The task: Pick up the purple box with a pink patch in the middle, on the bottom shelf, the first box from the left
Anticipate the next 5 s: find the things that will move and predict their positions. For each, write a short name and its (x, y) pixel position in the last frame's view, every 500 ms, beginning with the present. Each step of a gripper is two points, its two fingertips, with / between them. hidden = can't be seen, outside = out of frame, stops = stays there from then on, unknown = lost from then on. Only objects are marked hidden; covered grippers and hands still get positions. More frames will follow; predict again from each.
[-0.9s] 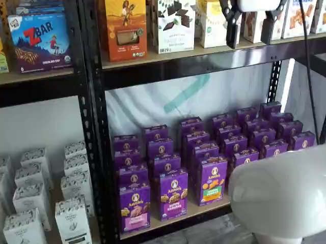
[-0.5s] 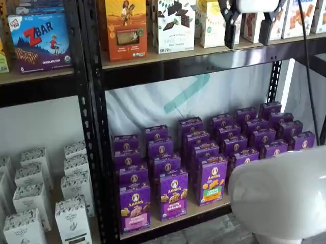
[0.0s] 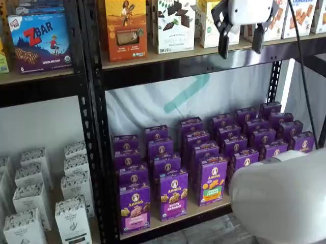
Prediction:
white gripper with black fingers: (224, 58)/(257, 53) (211, 84)/(243, 81) (201, 113)/(232, 109) (195, 141)/(223, 135) (186, 163)/(214, 157) (183, 179)/(209, 172) (180, 194)/(205, 187) (175, 196)/(199, 190) (170, 199)/(192, 193) (163, 196)/(185, 190) (156, 188)/(178, 183)

